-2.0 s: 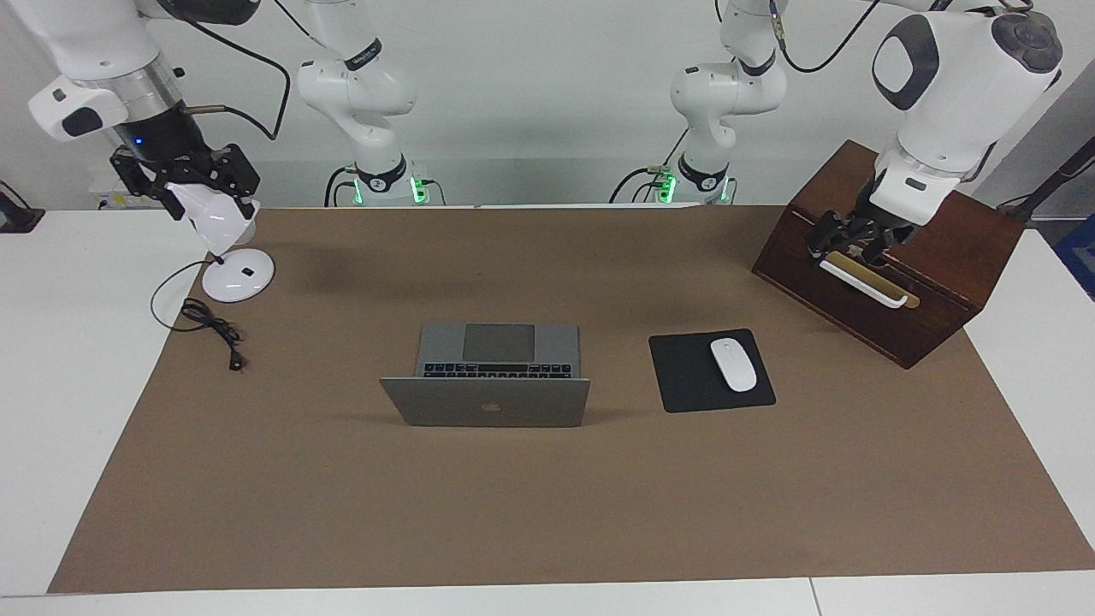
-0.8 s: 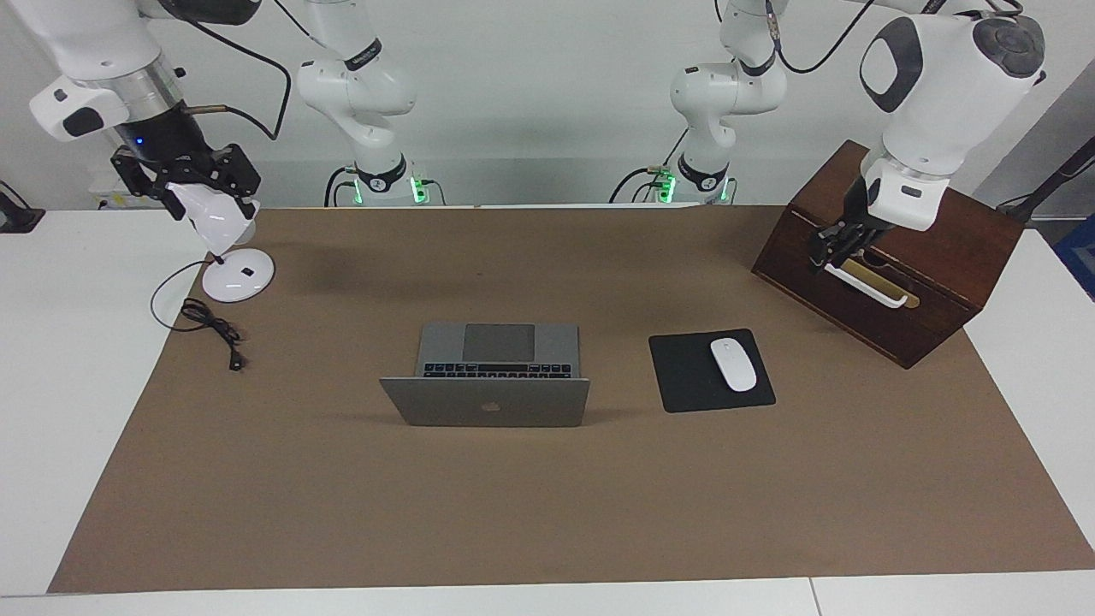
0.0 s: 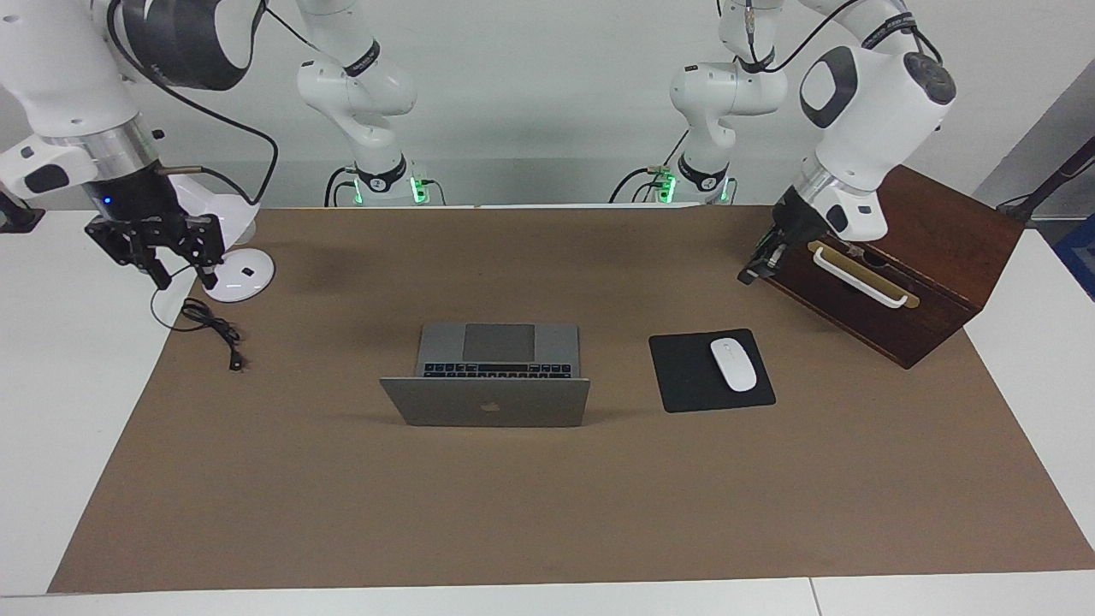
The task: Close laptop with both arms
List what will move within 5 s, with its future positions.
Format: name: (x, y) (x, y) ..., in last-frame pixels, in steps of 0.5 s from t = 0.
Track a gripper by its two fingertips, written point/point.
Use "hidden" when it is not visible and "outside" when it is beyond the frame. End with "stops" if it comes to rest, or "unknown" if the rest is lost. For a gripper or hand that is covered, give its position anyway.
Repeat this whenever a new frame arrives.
robot's left gripper: (746, 280)/(746, 280) (700, 302)/(700, 302) (661, 313)/(661, 312) (605, 327)/(605, 326) (579, 326)/(579, 325) (562, 329)/(562, 329) stops
robot's right gripper: (166, 285)/(212, 285) (188, 371)/(200, 371) (265, 443)/(266, 443) (371, 451)/(371, 451) (425, 431)/(425, 431) (466, 418)/(467, 418) (477, 407)/(478, 407) (486, 398)/(487, 398) (488, 389)/(489, 389) (490, 385)/(491, 385) (480, 380)/(480, 380)

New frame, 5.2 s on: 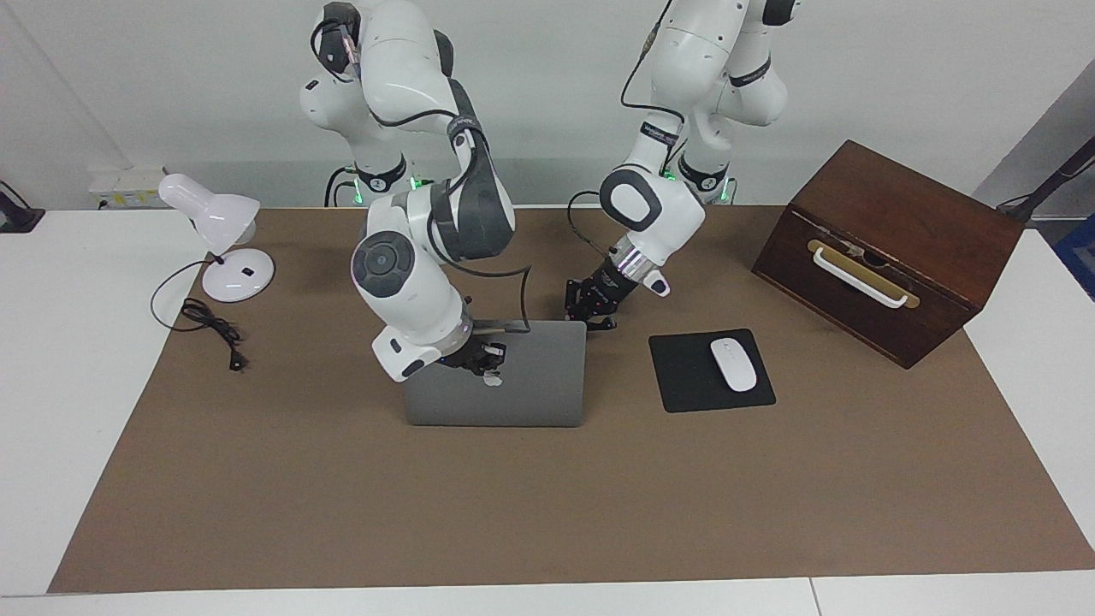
robot's right gripper: (480, 371)/(480, 371) (480, 359)/(480, 359) (478, 342)/(479, 343) (474, 337)/(475, 337) (471, 333)/(472, 333) (473, 330)/(473, 330) (471, 327)/(471, 327) stops

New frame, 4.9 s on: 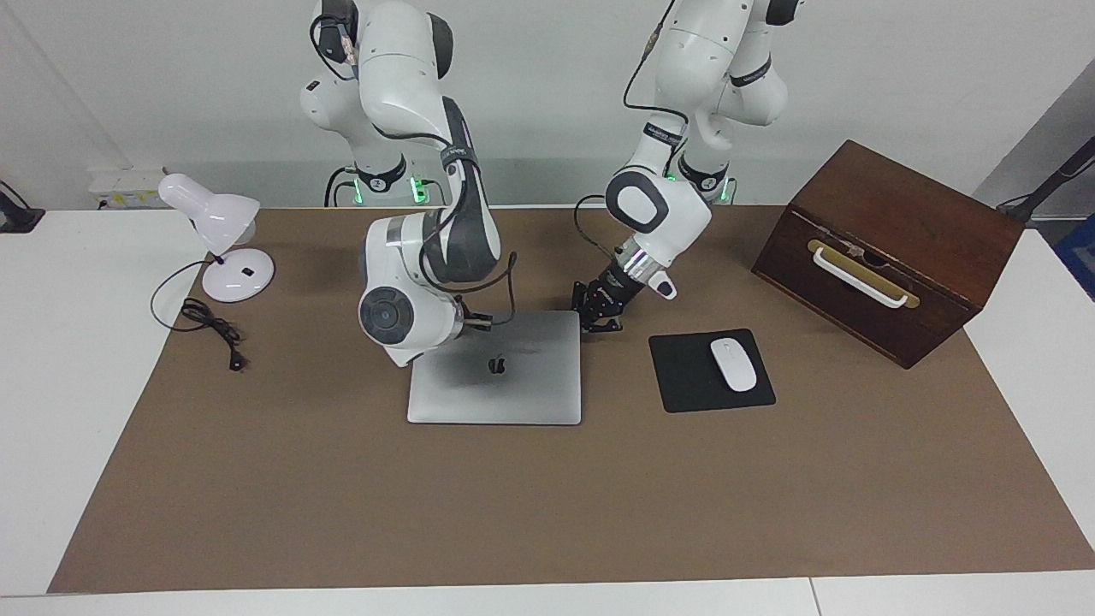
robot's left gripper: (570, 339)/(570, 339) (570, 339)/(570, 339) (570, 339)/(570, 339) (570, 339)/(569, 339) (570, 339)/(570, 339) (575, 342)/(575, 342) (591, 351)/(591, 350) (626, 370)/(626, 370) (662, 385)/(661, 385) (719, 400)/(719, 399) (771, 386)/(771, 386)
robot's right gripper: (469, 320)/(469, 320) (469, 318)/(469, 318) (468, 317)/(468, 317) (468, 317)/(468, 317) (465, 318)/(466, 318) (455, 312)/(455, 312) (396, 295)/(396, 295) (303, 265)/(304, 265) (207, 258)/(236, 257) (169, 252)/(239, 252) (187, 257)/(252, 259)

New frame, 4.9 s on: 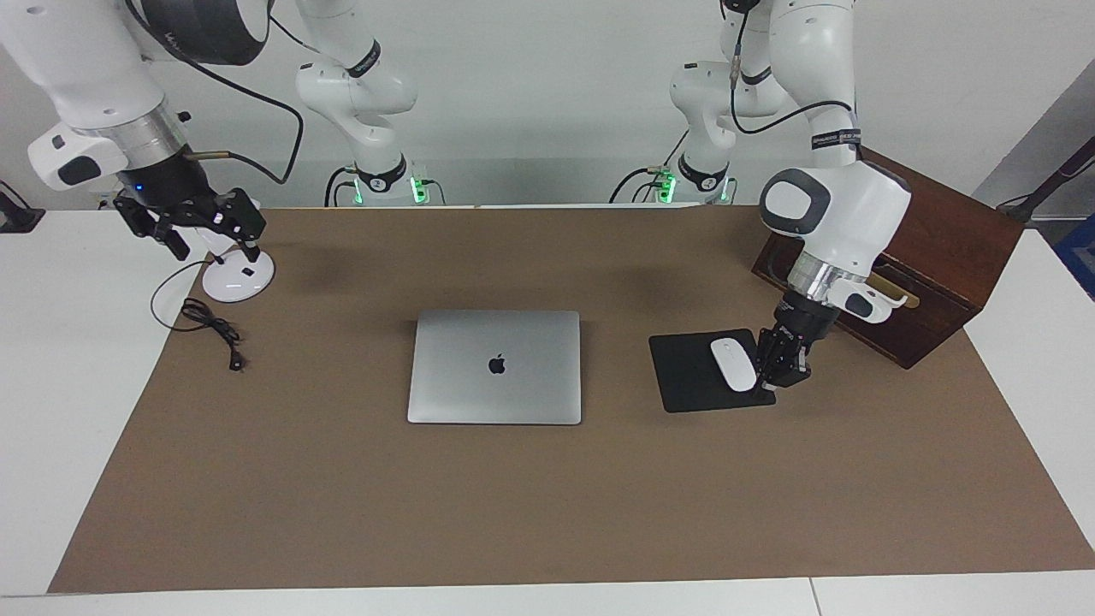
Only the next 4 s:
robot's left gripper: (761, 398)/(761, 397) (802, 340)/(802, 340) (818, 249)/(818, 248) (811, 235)/(827, 231) (800, 257)/(846, 247) (791, 264)/(839, 255) (793, 257)/(844, 250) stops
robot's right gripper: (187, 257)/(253, 258) (182, 244)/(246, 248) (189, 242)/(251, 246) (184, 242)/(246, 246) (186, 231)/(248, 235) (198, 222)/(259, 225) stops

